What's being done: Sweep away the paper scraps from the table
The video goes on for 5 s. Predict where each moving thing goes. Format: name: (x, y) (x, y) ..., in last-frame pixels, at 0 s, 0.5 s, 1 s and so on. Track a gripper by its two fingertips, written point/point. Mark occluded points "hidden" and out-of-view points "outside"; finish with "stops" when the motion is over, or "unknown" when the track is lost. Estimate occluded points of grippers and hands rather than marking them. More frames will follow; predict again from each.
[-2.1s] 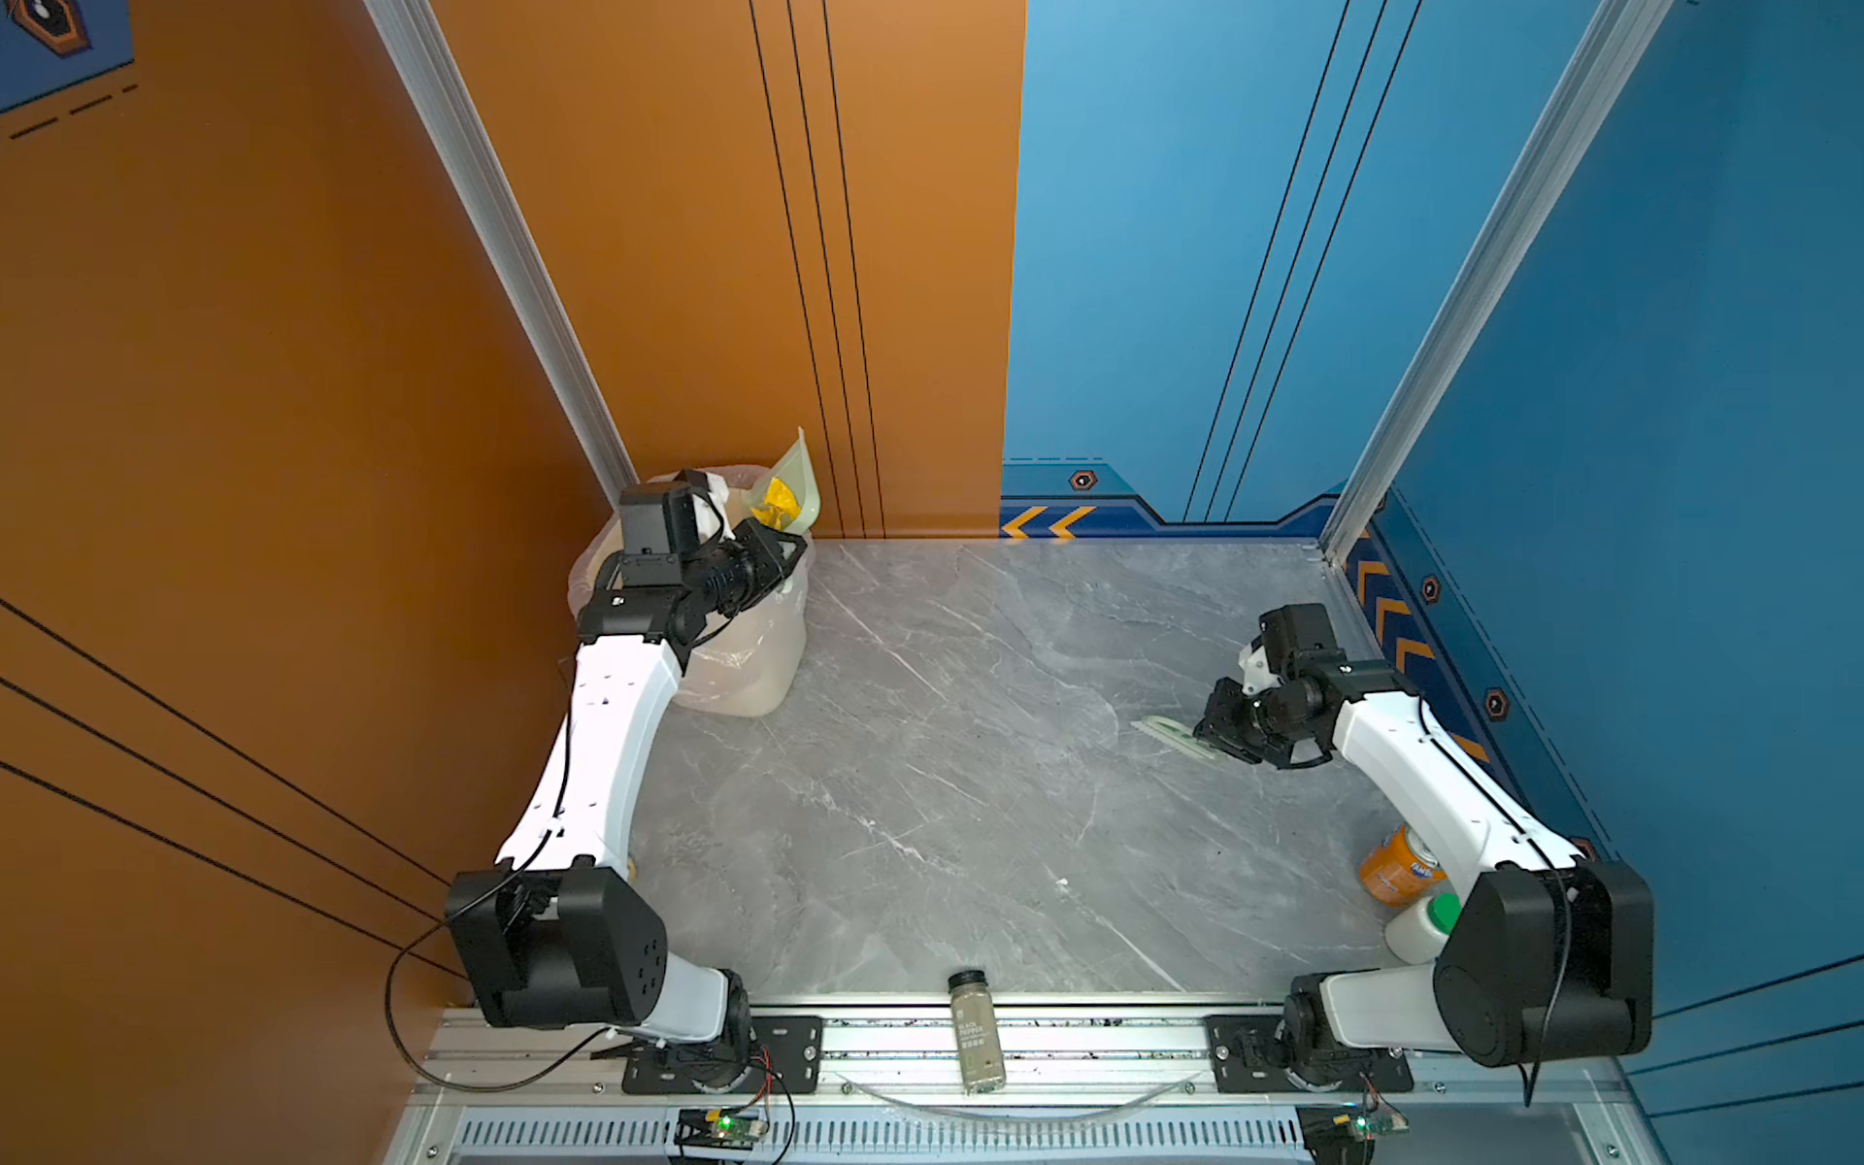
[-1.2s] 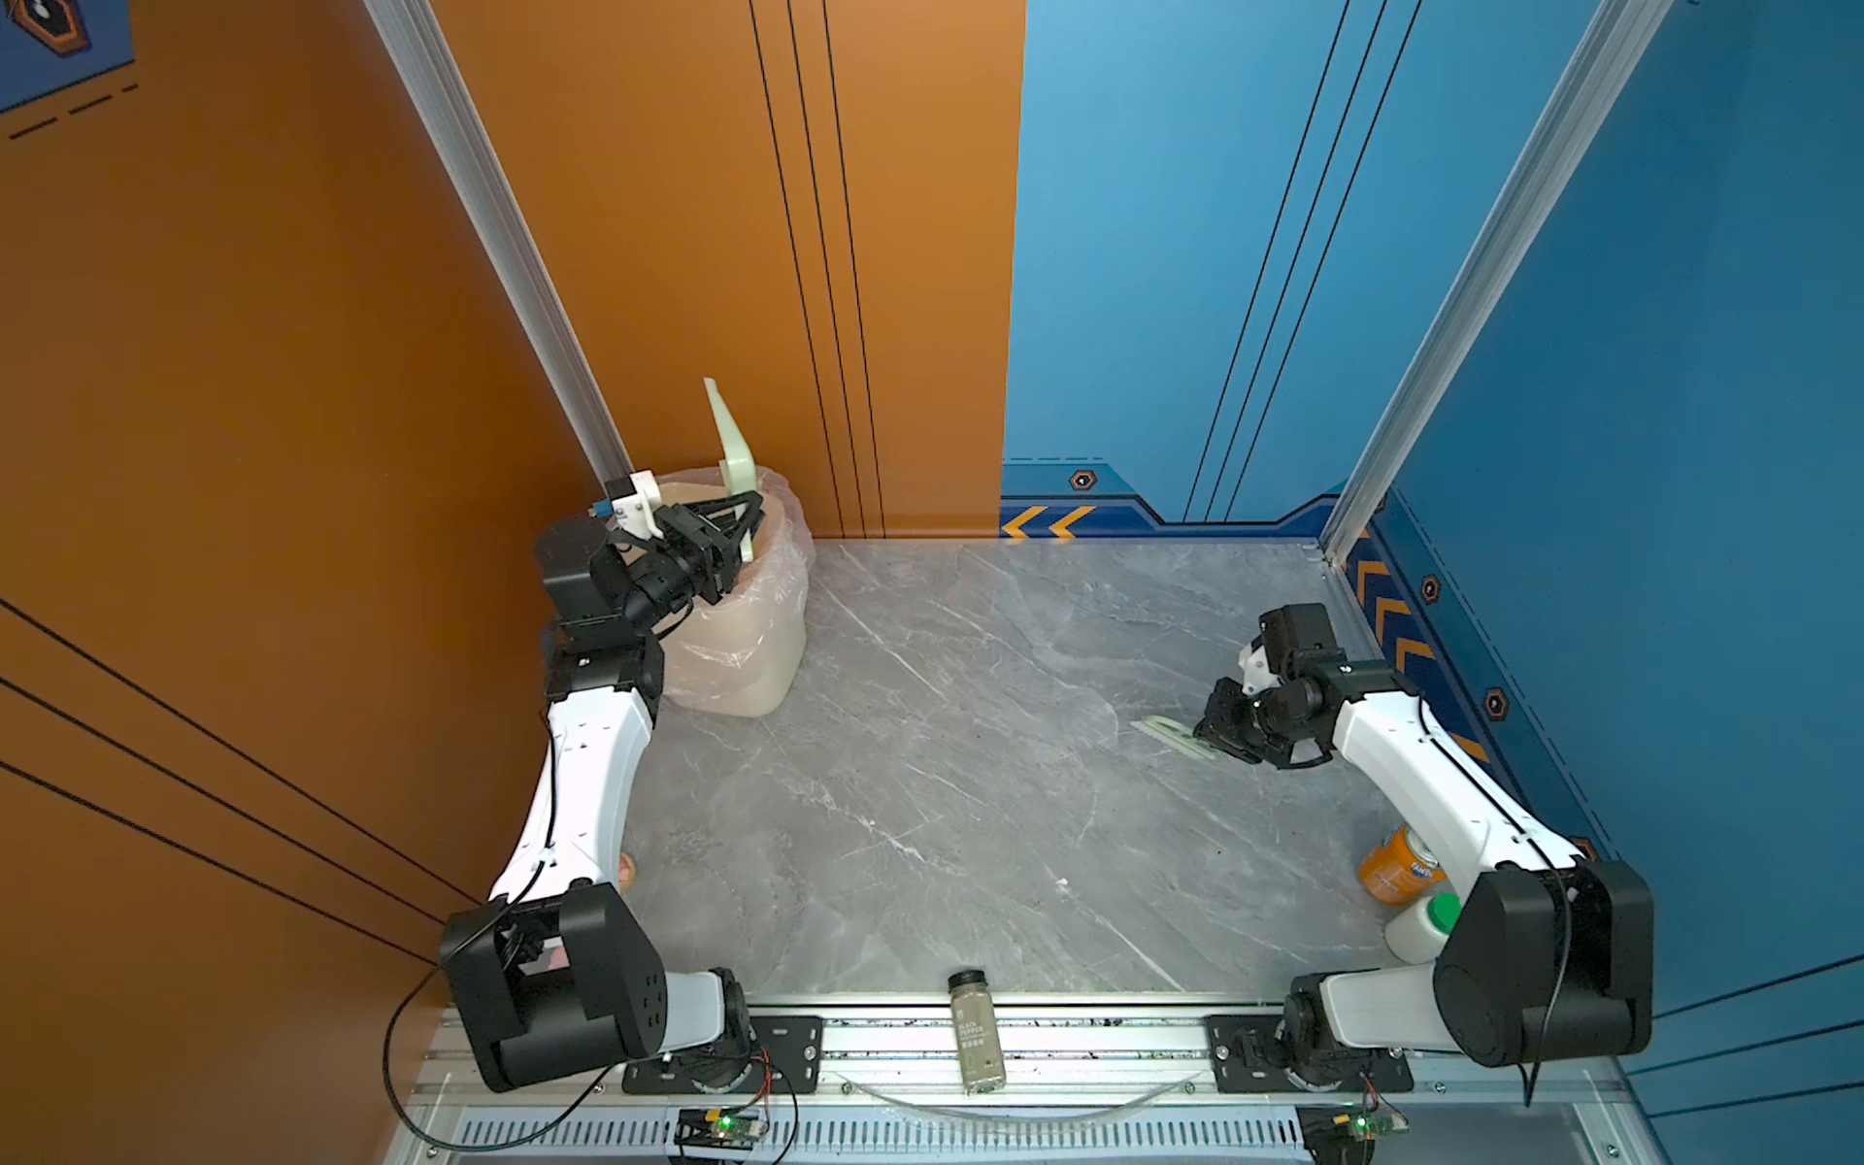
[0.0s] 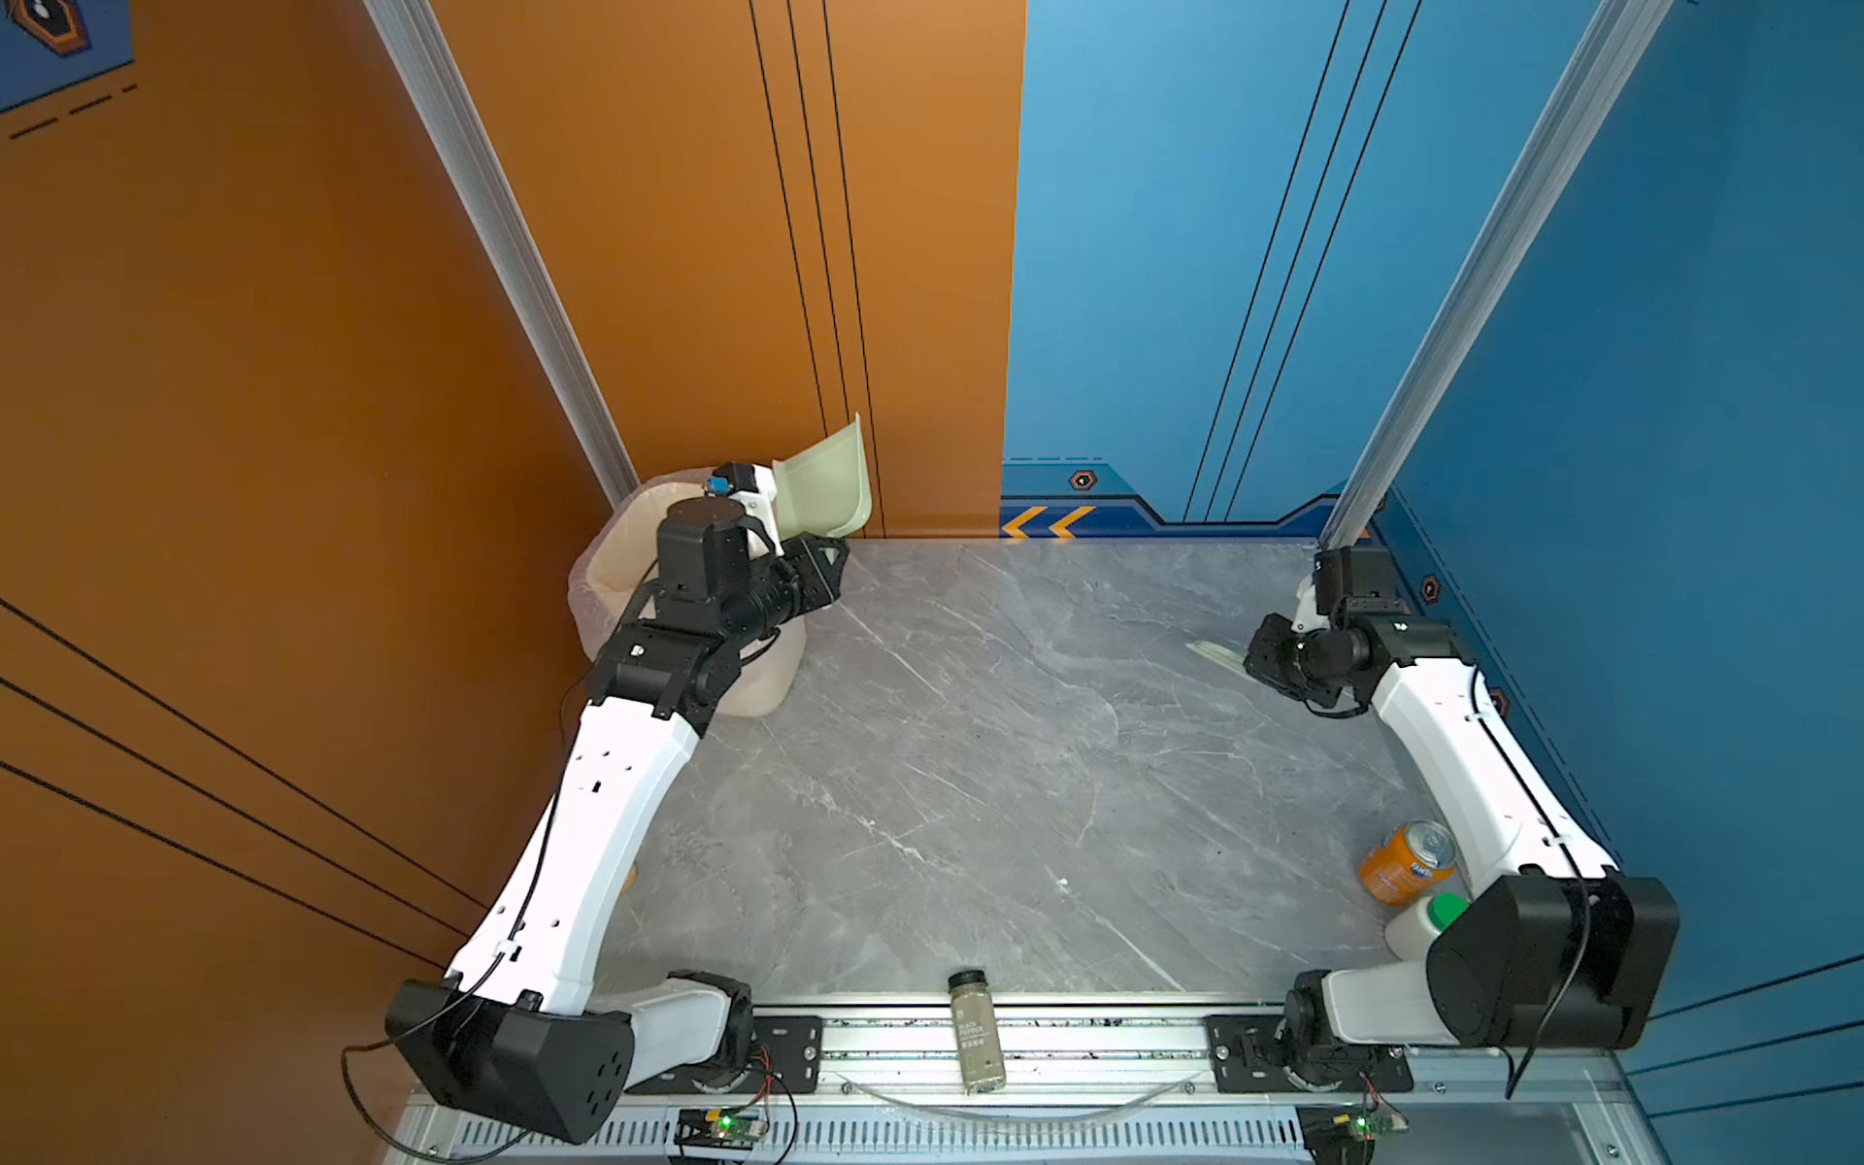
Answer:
pale green dustpan: (824, 489) (905, 553) (977, 626) (1038, 694) (1044, 722) (1051, 746) (1060, 764) (1067, 768) stops
pale green hand brush: (1232, 661) (1314, 658) (1328, 654) (1329, 651) (1267, 658) (1218, 672) (1182, 692) (1172, 714) (1163, 735) (1152, 741) (1141, 746)
blue paper scrap: hidden (1305, 661) (1305, 661) (1297, 662) (1240, 666) (1180, 688) (1133, 714) (1123, 724) (1113, 733) (1101, 745) (1088, 757)
robot's left gripper: (834, 552)/(847, 546) (886, 612)/(903, 613) (967, 676)/(981, 682) (991, 726)/(1004, 733) (995, 749)/(1008, 756) (1006, 780)/(1018, 789) (1016, 790)/(1028, 800) stops
robot's right gripper: (1248, 663)/(1260, 669) (1331, 662)/(1344, 670) (1359, 648)/(1371, 656) (1343, 652)/(1354, 659) (1286, 658)/(1298, 664) (1184, 703)/(1196, 706) (1219, 680)/(1231, 685) (1209, 705)/(1221, 708) (1181, 736)/(1194, 739) stops

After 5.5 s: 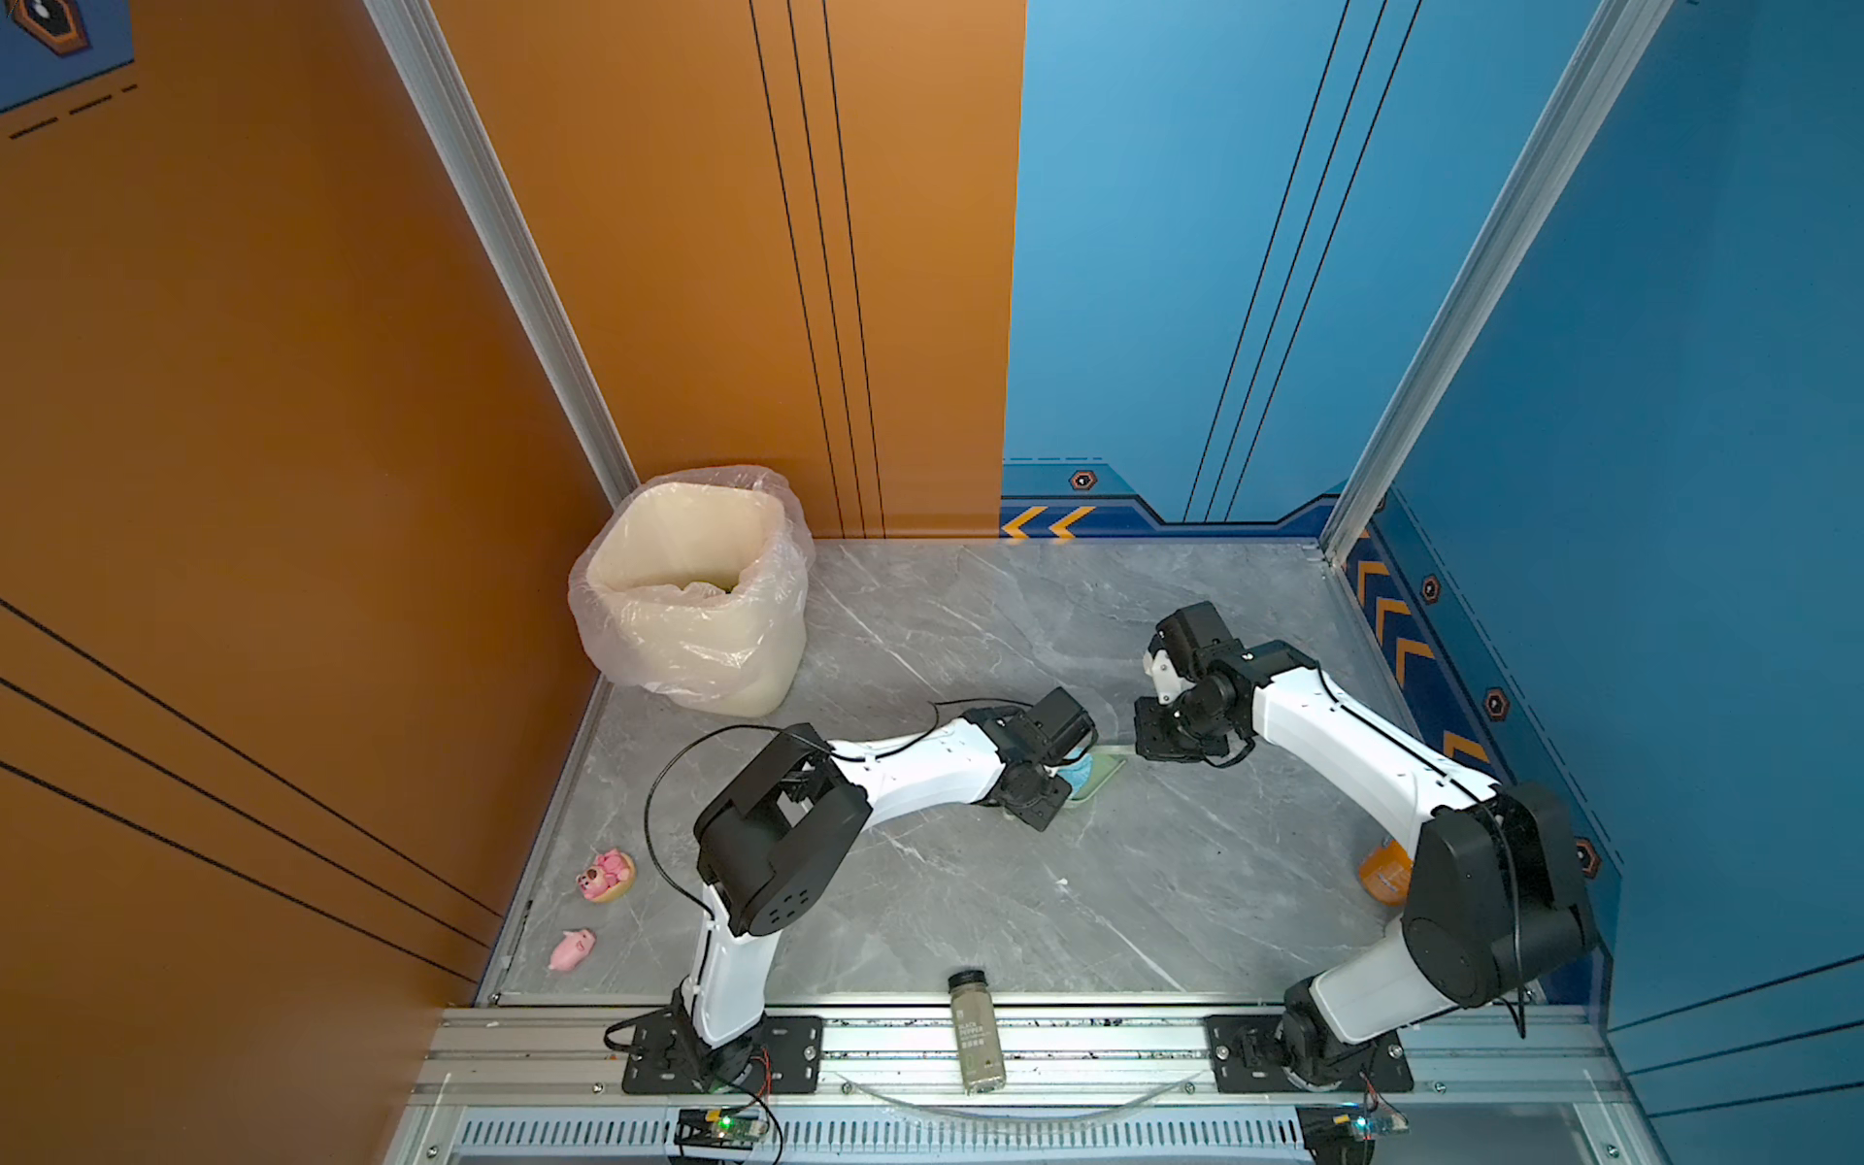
pale green dustpan: (1075, 772) (1055, 758) (1013, 685) (915, 573) (830, 513) (792, 501) (763, 463) (736, 456) (720, 446) (825, 478) (902, 575)
pale green hand brush: (1130, 751) (1170, 711) (1191, 719) (1185, 720) (1185, 728) (1185, 728) (1185, 728) (1183, 728) (1183, 728) (1169, 728) (1124, 756)
blue paper scrap: (1075, 769) (1055, 758) (1016, 682) (914, 567) (824, 516) (781, 516) (746, 481) hidden hidden hidden hidden
robot's left gripper: (1029, 793)/(1041, 802) (1006, 782)/(1019, 791) (969, 725)/(983, 731) (883, 619)/(900, 621) (823, 567)/(838, 563) (801, 554)/(809, 545) (779, 521)/(782, 511) (760, 512)/(759, 500) (753, 497)/(748, 485) (833, 527)/(839, 517) (897, 639)/(911, 636)
robot's right gripper: (1140, 749)/(1153, 750) (1190, 712)/(1202, 715) (1209, 720)/(1221, 725) (1203, 720)/(1215, 725) (1200, 725)/(1212, 730) (1200, 724)/(1212, 729) (1199, 725)/(1211, 730) (1198, 726)/(1210, 731) (1197, 727)/(1209, 732) (1186, 725)/(1198, 730) (1144, 748)/(1156, 751)

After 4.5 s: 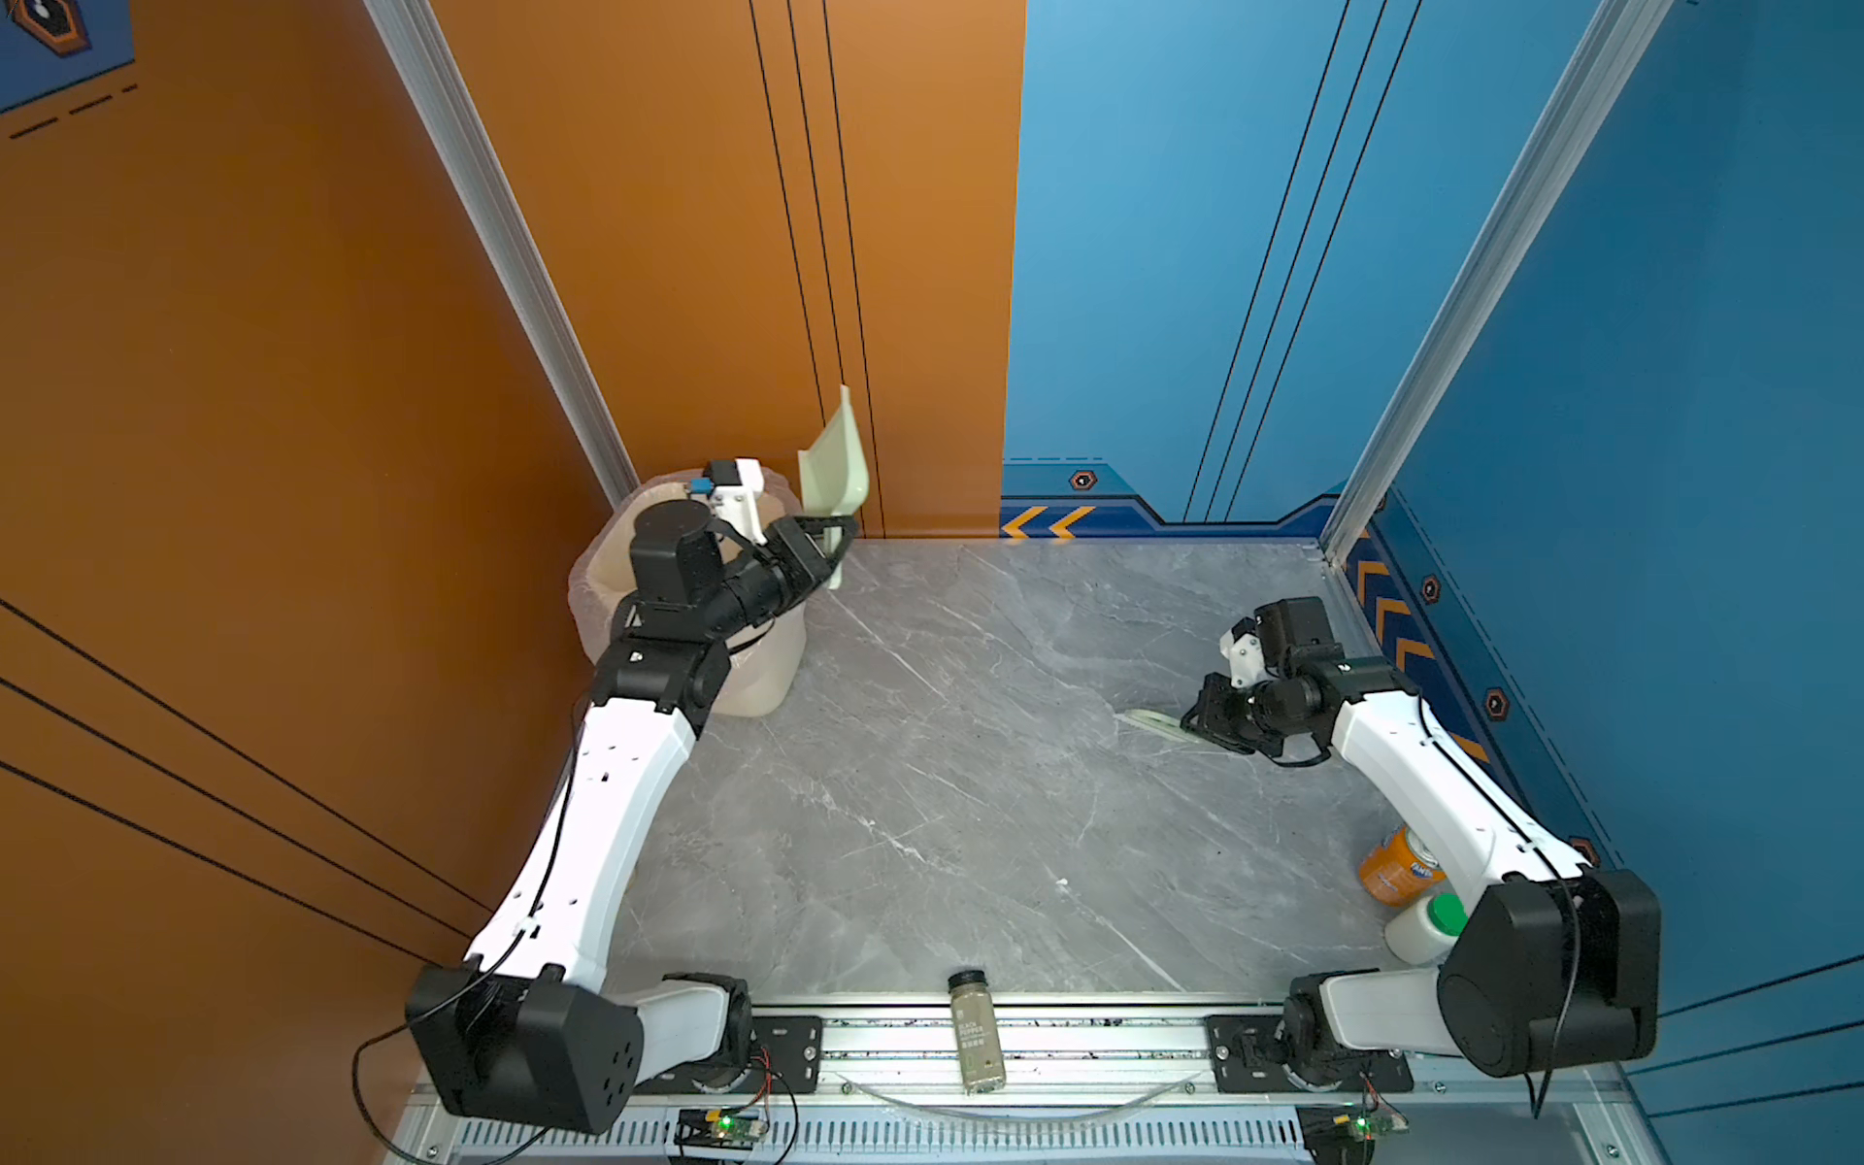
pale green dustpan: (833, 481) (903, 580) (923, 651) (947, 693) (944, 708) (932, 723) (931, 734) (928, 746) stops
pale green hand brush: (1168, 728) (1122, 758) (1099, 790) (1090, 814) (1076, 808) (1059, 803) (1058, 793) (1059, 749) (1048, 700) (1002, 696) (970, 723)
robot's left gripper: (844, 531)/(851, 523) (897, 645)/(912, 643) (906, 708)/(921, 707) (932, 748)/(947, 747) (924, 764)/(939, 762) (915, 776)/(930, 773) (916, 780)/(931, 778) (909, 781)/(956, 777) (890, 754)/(946, 745) (834, 775)/(904, 758) (822, 781)/(893, 761)
robot's right gripper: (1184, 725)/(1196, 729) (1142, 750)/(1154, 752) (1122, 784)/(1135, 784) (1110, 808)/(1123, 808) (1091, 794)/(1104, 793) (1076, 793)/(1088, 792) (1073, 786)/(1085, 786) (1082, 738)/(1094, 737) (1066, 702)/(1078, 702) (1020, 697)/(1031, 695) (987, 735)/(998, 731)

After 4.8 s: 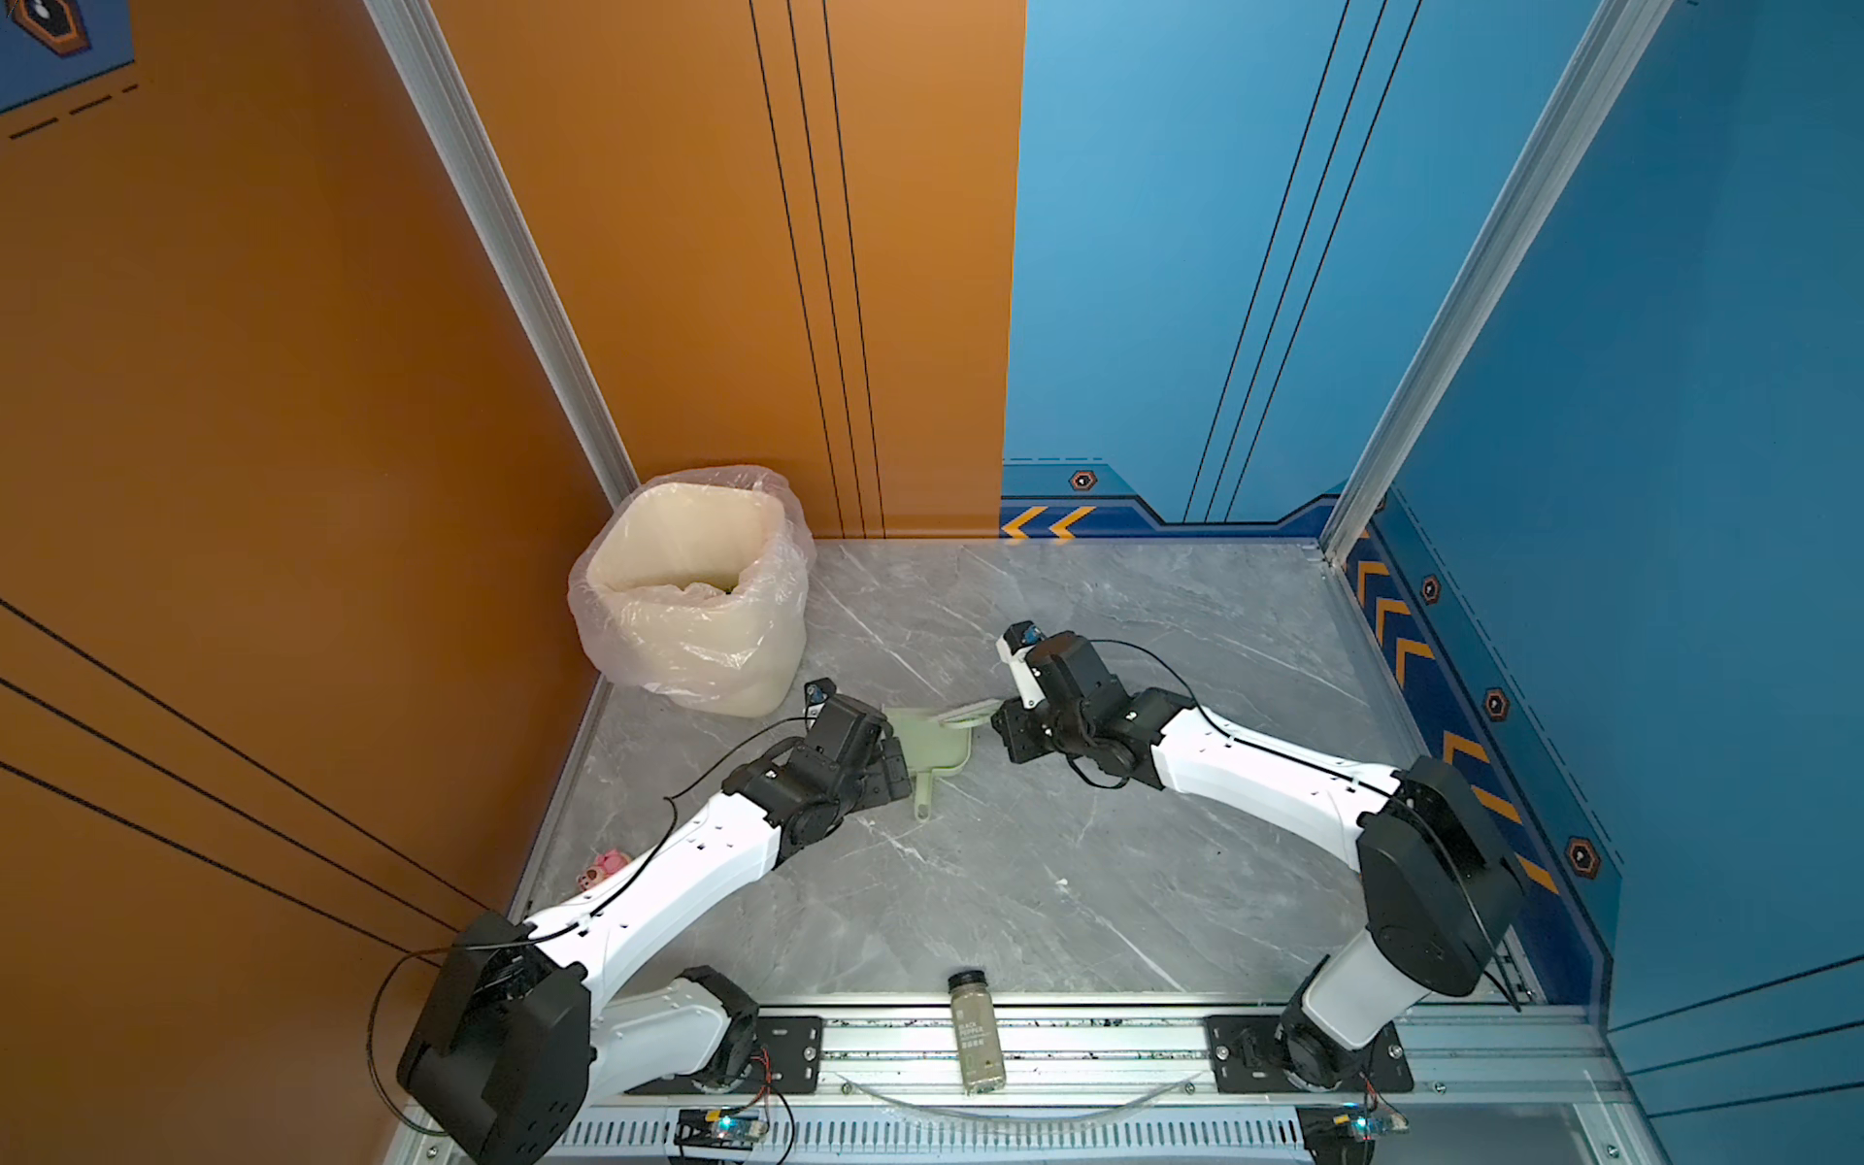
pale green hand brush: (976, 714) (961, 737) (958, 743) (1000, 749) stops
robot's left gripper: (825, 781)/(896, 762) (819, 788)/(889, 768) (819, 788)/(889, 767) (821, 786)/(890, 765) (814, 767)/(886, 752) (763, 759)/(841, 753) (730, 741)/(809, 738) (699, 740)/(777, 733) (712, 737)/(787, 733) (725, 719)/(797, 719) (727, 709)/(800, 709)
robot's right gripper: (996, 720)/(1007, 717) (980, 740)/(991, 735) (972, 745)/(996, 733) (972, 749)/(998, 736) (1009, 735)/(1037, 723) (1139, 705)/(1170, 701) (1204, 701)/(1236, 702) (1227, 706)/(1260, 708) (1227, 699)/(1261, 702) (1219, 689)/(1270, 694) (1209, 688)/(1281, 695)

